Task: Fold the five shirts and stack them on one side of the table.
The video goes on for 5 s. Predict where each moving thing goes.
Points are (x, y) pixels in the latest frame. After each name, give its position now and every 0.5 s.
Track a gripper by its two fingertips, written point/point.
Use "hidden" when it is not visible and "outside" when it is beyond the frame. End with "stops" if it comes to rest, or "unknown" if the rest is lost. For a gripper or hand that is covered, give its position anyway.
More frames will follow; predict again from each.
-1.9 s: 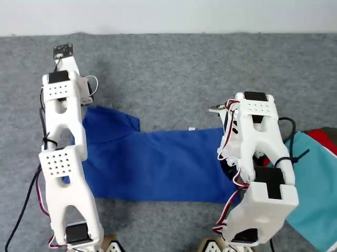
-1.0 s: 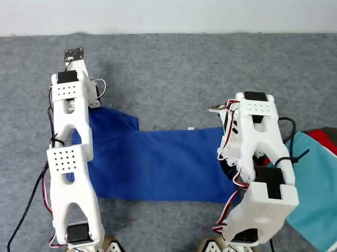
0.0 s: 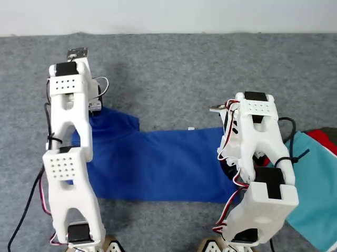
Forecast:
left gripper: (92, 120)/(89, 121) (93, 134)/(90, 135) (94, 147)/(91, 148) (90, 151)/(86, 152) (87, 150)/(80, 150) (92, 152)/(82, 151) (94, 153)/(83, 153) (95, 154)/(85, 154) (97, 154)/(87, 154) (100, 150)/(90, 149) (108, 146)/(98, 146)
right gripper: (232, 178)/(235, 175) (232, 178)/(235, 175) (232, 178)/(235, 175) (229, 178)/(232, 175) (222, 173)/(226, 170) (216, 161)/(220, 159) (214, 158)/(218, 156) stops

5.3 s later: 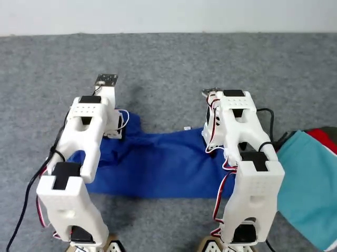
left gripper: (117, 145)/(108, 144) (115, 137)/(105, 136) (115, 141)/(105, 140) (130, 142)/(121, 141) (131, 141)/(122, 139) (132, 139)/(123, 138) (121, 134)/(111, 133) (92, 118)/(81, 119) (96, 109)/(85, 111) (102, 112)/(92, 112) (99, 113)/(94, 113)
right gripper: (213, 156)/(217, 155) (213, 156)/(217, 155) (222, 157)/(226, 155) (217, 146)/(224, 145) (214, 143)/(220, 142) (211, 141)/(217, 140) (221, 143)/(227, 142) (220, 145)/(226, 143) (208, 146)/(214, 144) stops

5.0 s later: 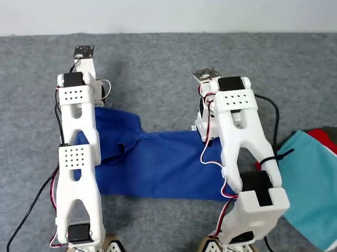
left gripper: (99, 113)/(94, 113) (103, 105)/(95, 105) (106, 102)/(96, 102) (105, 106)/(98, 107) (104, 111)/(99, 111) (105, 111)/(102, 111) (108, 112)/(105, 112) (95, 133)/(92, 133) (98, 154)/(95, 153) (91, 161)/(88, 160) (88, 165)/(83, 164)

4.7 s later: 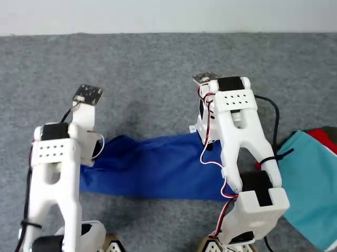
left gripper: (88, 163)/(85, 163) (88, 165)/(81, 164) (109, 152)/(99, 155) (90, 140)/(79, 146) (73, 145)/(62, 152) (73, 153)/(63, 162) (74, 154)/(63, 162) (74, 154)/(64, 162) (75, 155)/(64, 163) (76, 158)/(65, 164) (79, 163)/(68, 167)
right gripper: (209, 150)/(214, 149) (198, 141)/(205, 139) (205, 140)/(212, 138) (212, 136)/(219, 135) (210, 140)/(217, 139) (211, 138)/(216, 137) (217, 140)/(222, 139) (225, 141)/(229, 140) (209, 137)/(214, 136) (164, 127)/(171, 125) (157, 116)/(164, 113)

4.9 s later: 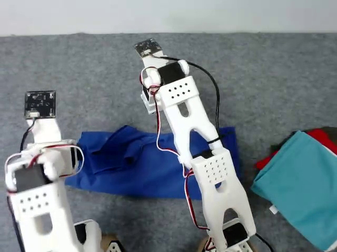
left gripper: (78, 162)/(67, 167) (83, 164)/(71, 166) (97, 144)/(86, 144) (122, 124)/(110, 124) (131, 126)/(120, 127) (129, 132)/(121, 132) (128, 137)/(121, 137) (132, 141)/(125, 140) (134, 144)/(127, 143) (137, 155)/(131, 154) (134, 150)/(128, 149)
right gripper: (155, 117)/(162, 114) (167, 113)/(175, 111) (177, 120)/(184, 118) (212, 126)/(219, 125) stops

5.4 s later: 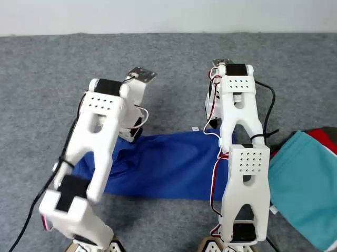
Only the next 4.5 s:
blue shirt: (154, 165) (154, 165) (154, 165) (153, 165) (152, 165) (144, 164) (123, 160) (114, 159) stops
left gripper: (132, 146)/(125, 144) (114, 142)/(107, 140) (110, 144)/(102, 142) (113, 148)/(106, 145) (114, 149)/(106, 147) (65, 129)/(57, 130) (36, 171)/(28, 176) (45, 175)/(38, 182) (41, 175)/(34, 182) (38, 177)/(31, 183)
right gripper: (213, 129)/(220, 127) (216, 148)/(224, 145) (216, 169)/(225, 165) (214, 176)/(220, 173) (210, 172)/(214, 171) (195, 166)/(199, 164) (134, 162)/(137, 160) (97, 167)/(100, 163) (92, 164)/(97, 159) (118, 135)/(124, 131)

